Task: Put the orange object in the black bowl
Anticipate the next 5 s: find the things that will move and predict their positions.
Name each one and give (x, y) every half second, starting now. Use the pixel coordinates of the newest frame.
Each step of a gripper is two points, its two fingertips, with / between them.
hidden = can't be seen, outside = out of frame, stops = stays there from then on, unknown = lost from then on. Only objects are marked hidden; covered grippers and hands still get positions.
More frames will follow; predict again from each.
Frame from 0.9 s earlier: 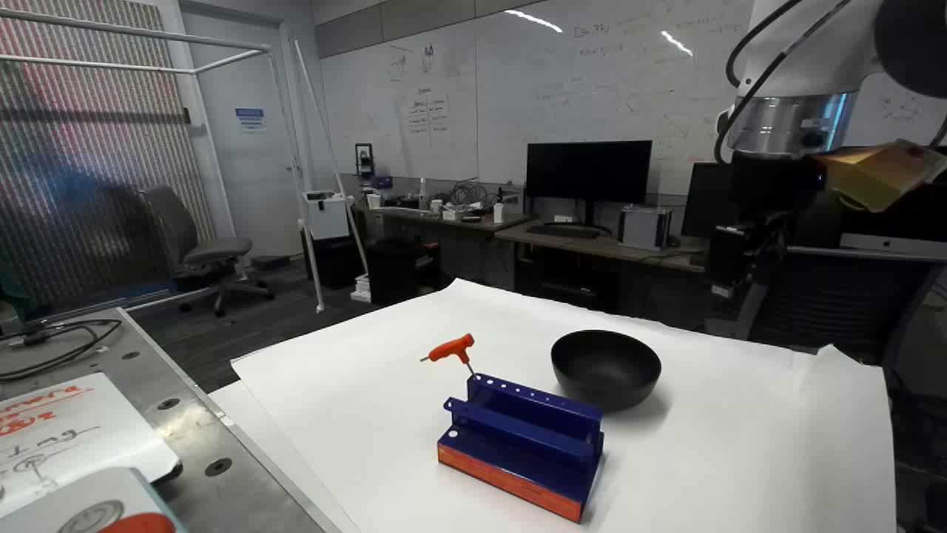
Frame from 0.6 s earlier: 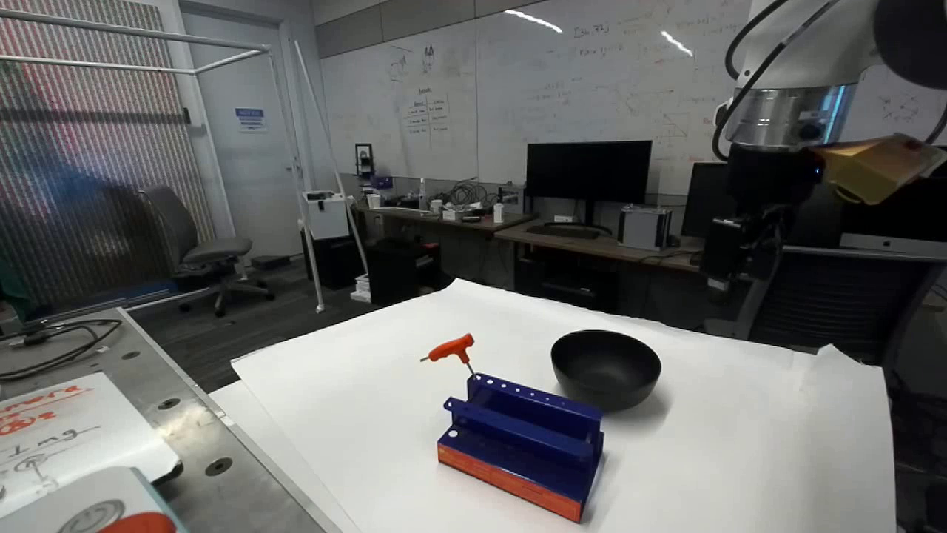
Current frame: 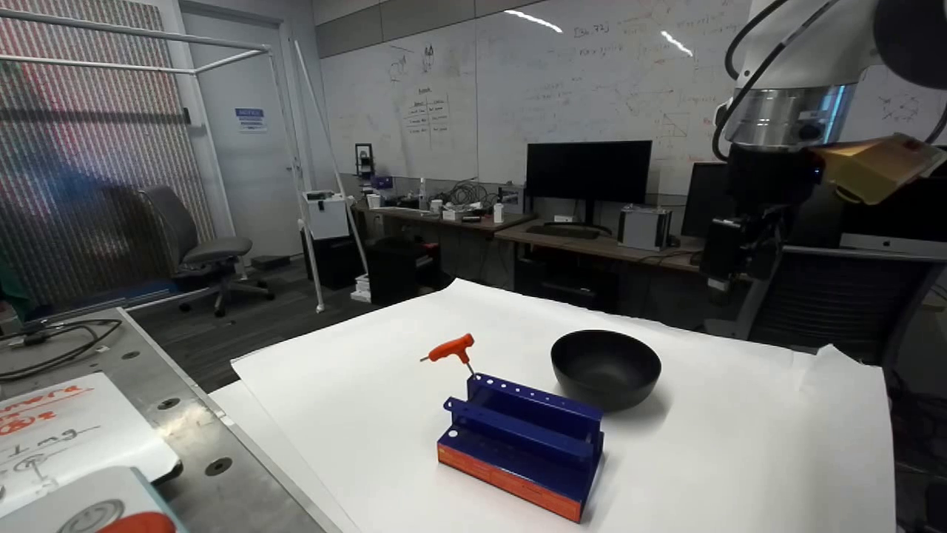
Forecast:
orange T-handle hex key: (457, 357) (457, 357) (457, 357) (457, 357) (457, 357) (457, 357) (460, 349) (455, 336) (483, 307) (519, 274) (558, 287)
gripper: (755, 279)/(718, 305) (698, 243)/(659, 270) (597, 267)/(561, 297) (513, 305)/(478, 337) (489, 328)/(462, 364) (478, 336)/(456, 367) (480, 346)/(473, 357) (475, 335)/(469, 343) (464, 286)/(457, 294) (521, 249)/(512, 256) (570, 281)/(562, 288)

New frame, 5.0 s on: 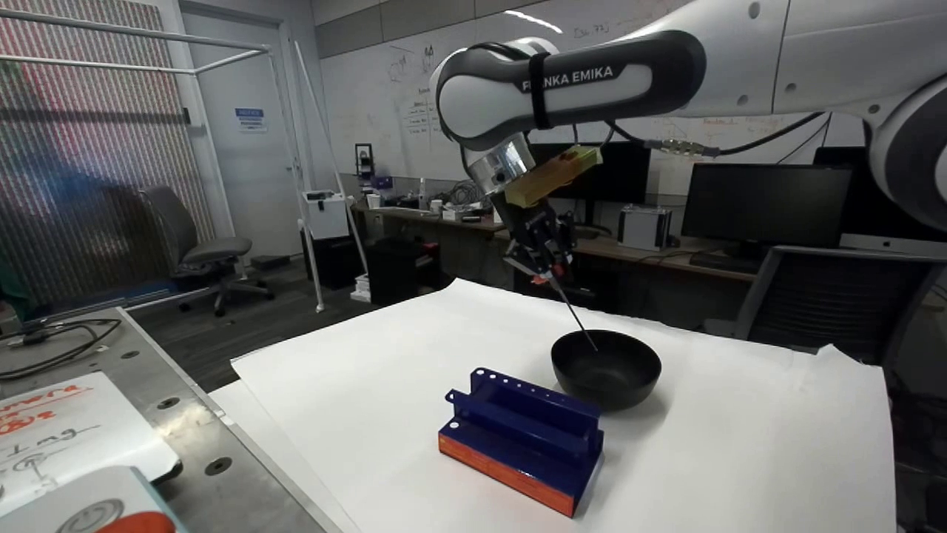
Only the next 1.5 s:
orange T-handle hex key: (558, 287) (540, 303) (550, 314) (575, 324)
gripper: (570, 281)/(562, 288) (548, 304)/(538, 309) (557, 310)/(546, 314) (587, 325)/(577, 330)

